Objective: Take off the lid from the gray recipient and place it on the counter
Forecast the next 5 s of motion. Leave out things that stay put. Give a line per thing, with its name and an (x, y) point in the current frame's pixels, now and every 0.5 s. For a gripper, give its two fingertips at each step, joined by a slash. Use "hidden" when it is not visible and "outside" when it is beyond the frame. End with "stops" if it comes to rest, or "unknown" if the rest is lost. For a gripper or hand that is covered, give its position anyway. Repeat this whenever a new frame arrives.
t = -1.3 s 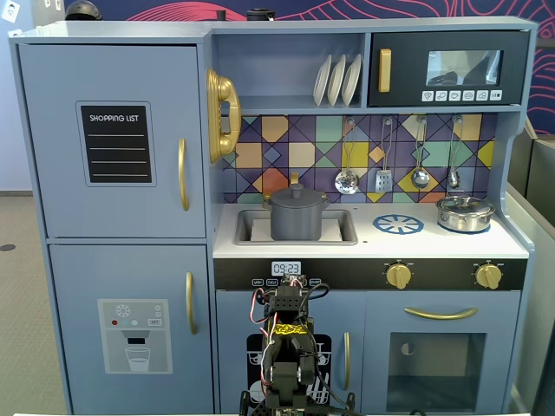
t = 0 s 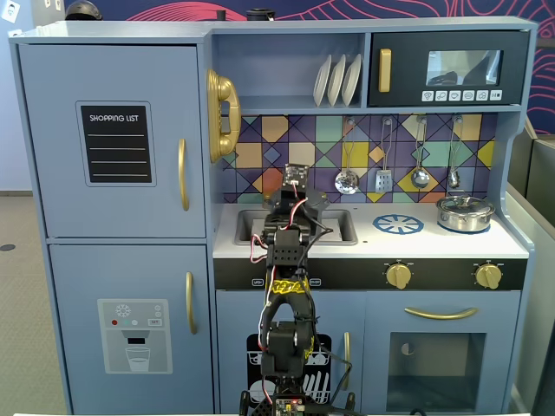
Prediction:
gray pot lid: (297, 197) (297, 197) (297, 197) (297, 197) (297, 197) (304, 195) (321, 192) (338, 189) (355, 199) (372, 216) (389, 234)
black robot gripper: (290, 206)/(298, 206) (290, 198)/(304, 198) (290, 192)/(310, 191) (290, 190)/(310, 190) (291, 190)/(306, 190) (298, 188)/(308, 189) (315, 185)/(325, 186) (332, 182)/(342, 183) (350, 190)/(359, 193) (367, 207)/(376, 210) (385, 224)/(394, 228)

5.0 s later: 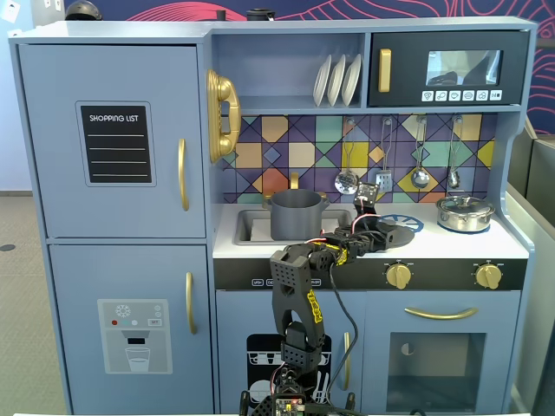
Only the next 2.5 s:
black robot gripper: (385, 224)/(394, 228) (385, 224)/(399, 230) (387, 221)/(404, 225) (368, 237)/(384, 240) (334, 268)/(347, 269) (301, 298)/(309, 298)

